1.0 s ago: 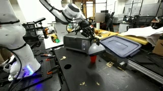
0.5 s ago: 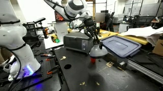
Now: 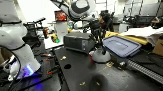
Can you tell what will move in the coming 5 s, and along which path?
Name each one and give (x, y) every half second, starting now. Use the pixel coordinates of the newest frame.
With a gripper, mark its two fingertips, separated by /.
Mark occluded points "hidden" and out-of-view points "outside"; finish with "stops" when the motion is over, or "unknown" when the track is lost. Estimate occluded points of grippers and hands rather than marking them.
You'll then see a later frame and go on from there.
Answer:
gray kettle with black handle: (101, 55) (106, 61) (112, 66) (117, 69) (120, 72) (120, 73) (120, 75) stops
gripper: (100, 45)/(102, 44) (106, 51)/(108, 50) (112, 57)/(115, 56) (119, 60)/(121, 60) (123, 64)/(126, 63) (123, 66)/(126, 65) (122, 66)/(126, 65) (119, 65)/(130, 62) (119, 60)/(131, 56) (115, 53)/(125, 49) (108, 48)/(116, 43)

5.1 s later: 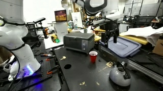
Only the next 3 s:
gripper: (107, 47)/(115, 43) (99, 45)/(105, 40) (91, 43)/(95, 40) (86, 42)/(88, 39) (82, 39)/(82, 36) (80, 37)/(78, 34) (79, 36)/(76, 34)

